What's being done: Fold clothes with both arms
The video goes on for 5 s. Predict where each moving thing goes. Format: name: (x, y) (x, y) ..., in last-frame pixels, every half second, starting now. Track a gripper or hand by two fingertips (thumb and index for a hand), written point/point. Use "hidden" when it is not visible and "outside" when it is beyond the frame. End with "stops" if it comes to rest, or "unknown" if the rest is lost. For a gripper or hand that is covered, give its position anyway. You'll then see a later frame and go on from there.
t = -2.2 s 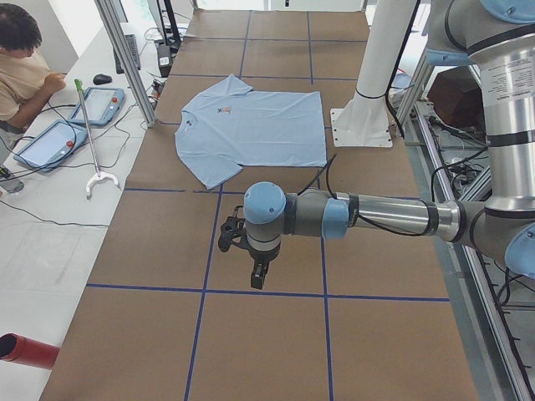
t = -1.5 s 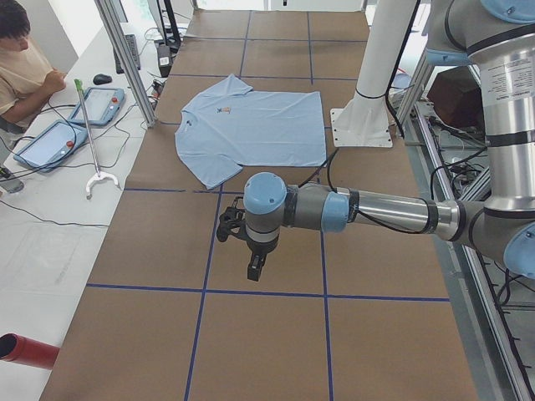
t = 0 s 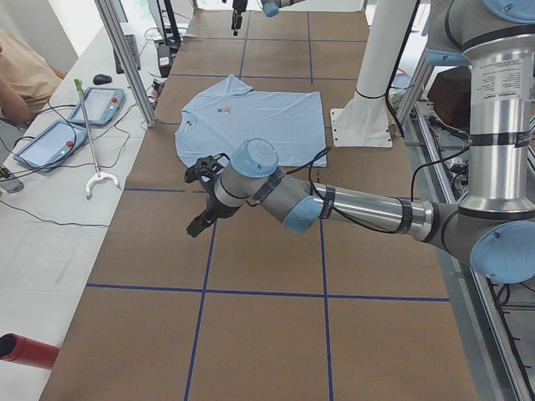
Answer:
hand on the right: outside outside outside outside (8, 65)/(5, 62) (26, 73)/(24, 73) (43, 81)/(44, 84) (59, 88)/(62, 94) stops
hand on the left: outside outside outside outside outside outside outside (56, 74)/(60, 77) (51, 62)/(56, 62) (46, 49)/(52, 46) (22, 23)/(19, 18)
robot's left gripper: (194, 233)/(218, 215) (194, 232)/(218, 214) (194, 231)/(218, 213) (194, 231)/(218, 213) (195, 232)/(218, 214) (195, 233)/(219, 215) (196, 234)/(219, 216) (196, 233)/(220, 215) (194, 211)/(215, 193) (195, 184)/(207, 165) (207, 183)/(212, 168)
robot's right gripper: (235, 39)/(233, 33) (232, 68)/(232, 63) (233, 78)/(233, 73) (233, 79)/(233, 77) (229, 78)/(229, 78) (223, 87)/(223, 87) (221, 103)/(221, 103) (217, 107)/(218, 104) (209, 92)/(211, 82) (205, 55)/(205, 48) (211, 38)/(209, 31)

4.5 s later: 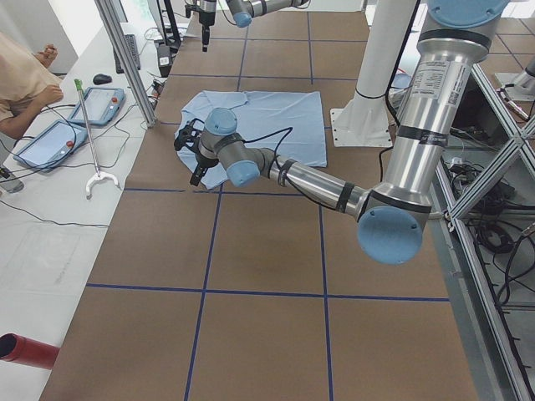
hand on the right: (59, 87)/(63, 93) (61, 86)/(65, 92) (66, 77)/(70, 83) (71, 67)/(75, 73) (74, 64)/(78, 70) stops
hand on the left: (46, 48)/(52, 45) (19, 21)/(16, 16) (25, 18)/(21, 12) (33, 18)/(31, 11) (36, 20)/(34, 12) stops
robot's left gripper: (196, 183)/(207, 165) (208, 183)/(213, 169) (204, 187)/(208, 175) (203, 189)/(206, 178) (206, 189)/(209, 180) (208, 189)/(211, 181) (208, 177)/(208, 177) (218, 149)/(218, 149) (221, 140)/(221, 139) (220, 134)/(223, 126) (226, 128)/(230, 114)
robot's right gripper: (206, 52)/(205, 45) (212, 37)/(210, 31) (213, 39)/(211, 32) (214, 40)/(212, 34) (214, 40)/(212, 34) (215, 41)/(213, 34) (215, 41)/(213, 35) (216, 42)/(214, 36) (216, 44)/(214, 38) (217, 47)/(215, 40) (222, 54)/(220, 47)

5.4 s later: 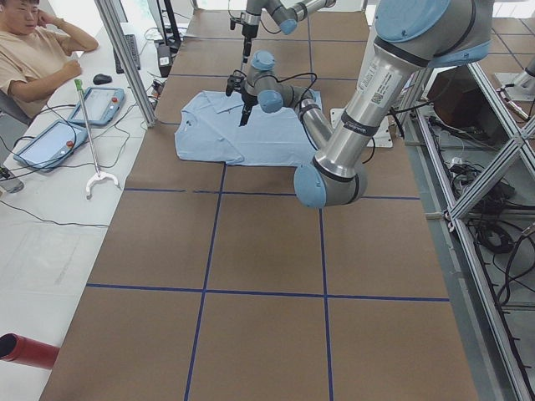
hand on the left: (37, 22)/(36, 13) (43, 38)/(47, 44) (46, 48)/(48, 55) (49, 56)/(49, 64) (51, 63)/(50, 71) (52, 63)/(51, 71) (52, 63)/(52, 70) (52, 62)/(51, 70) (51, 62)/(50, 69) stops
robot's left gripper: (243, 125)/(247, 109) (277, 127)/(278, 109) (311, 140)/(308, 122) (328, 156)/(324, 144) (328, 161)/(325, 151) (326, 164)/(323, 154) (324, 167)/(322, 157) (324, 167)/(323, 159) (324, 167)/(323, 160) (324, 164)/(324, 161) (324, 160)/(324, 160)
robot's right gripper: (246, 64)/(246, 57) (281, 67)/(283, 61) (302, 80)/(306, 75) (310, 84)/(314, 79) stops

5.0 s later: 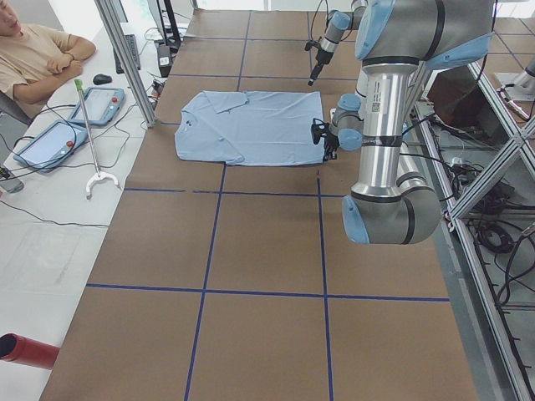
light blue T-shirt: (249, 129) (249, 129) (249, 129) (249, 129) (250, 129) (253, 126) (256, 123) (251, 125) (244, 127) (239, 129) (235, 129)
hand on the left: (49, 61)/(48, 68) (38, 35)/(37, 41) (37, 29)/(36, 30) (38, 25)/(37, 21) (38, 22)/(37, 13) stops
robot's left gripper: (324, 160)/(324, 160) (322, 156)/(322, 156) (319, 153)/(319, 153) (319, 154)/(319, 154) (319, 153)/(319, 153) (320, 151)/(320, 151) (334, 132)/(334, 132) (320, 116)/(320, 116) (272, 118)/(272, 117) (236, 126)/(236, 126) (213, 136)/(213, 135)
robot's right gripper: (310, 86)/(314, 81) (315, 90)/(319, 84) (317, 94)/(321, 89) (318, 96)/(321, 92) (318, 96)/(319, 94) (317, 93)/(317, 93) (323, 76)/(324, 76) (305, 69)/(305, 69) (268, 65)/(268, 65) (244, 62)/(244, 62) (224, 73)/(224, 73)

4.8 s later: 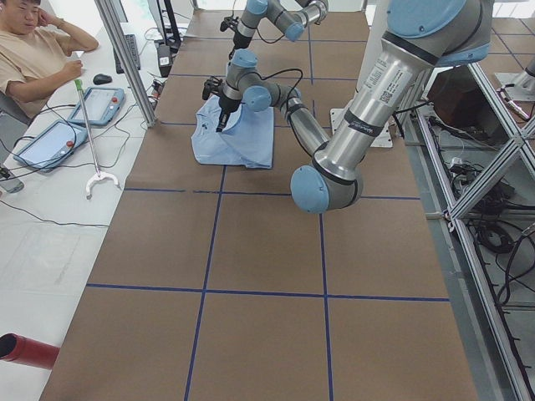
robot's left gripper: (220, 131)/(220, 131) (204, 145)/(204, 145) (198, 155)/(198, 155) (198, 155)/(198, 155) (197, 156)/(199, 152) (213, 157)/(220, 142) (248, 162)/(251, 146) (257, 166)/(258, 157) (259, 169)/(260, 161) (265, 168)/(266, 162) (265, 166)/(265, 166)
robot's right gripper: (231, 67)/(231, 67) (218, 82)/(218, 82) (216, 85)/(216, 85) (214, 82)/(214, 82) (213, 84)/(217, 80) (214, 81)/(219, 71) stops

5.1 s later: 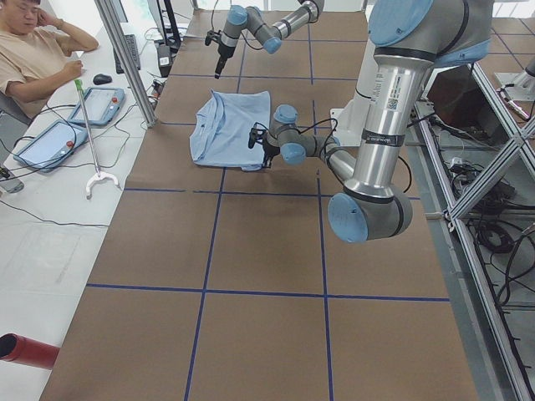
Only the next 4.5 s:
light blue T-shirt: (232, 132) (221, 139) (210, 146) (207, 149) stops
robot's left gripper: (263, 167)/(263, 167) (225, 180)/(225, 180) (174, 185)/(174, 185) (157, 187)/(161, 182) (162, 183)/(173, 167) (166, 182)/(177, 167) stops
robot's right gripper: (217, 79)/(221, 69) (217, 79)/(222, 70) (218, 77)/(223, 68) (222, 82)/(227, 73) (211, 104)/(217, 98) (211, 121)/(217, 115) (213, 125)/(218, 118) (213, 125)/(218, 119) (215, 122)/(215, 122) (216, 116)/(216, 115)

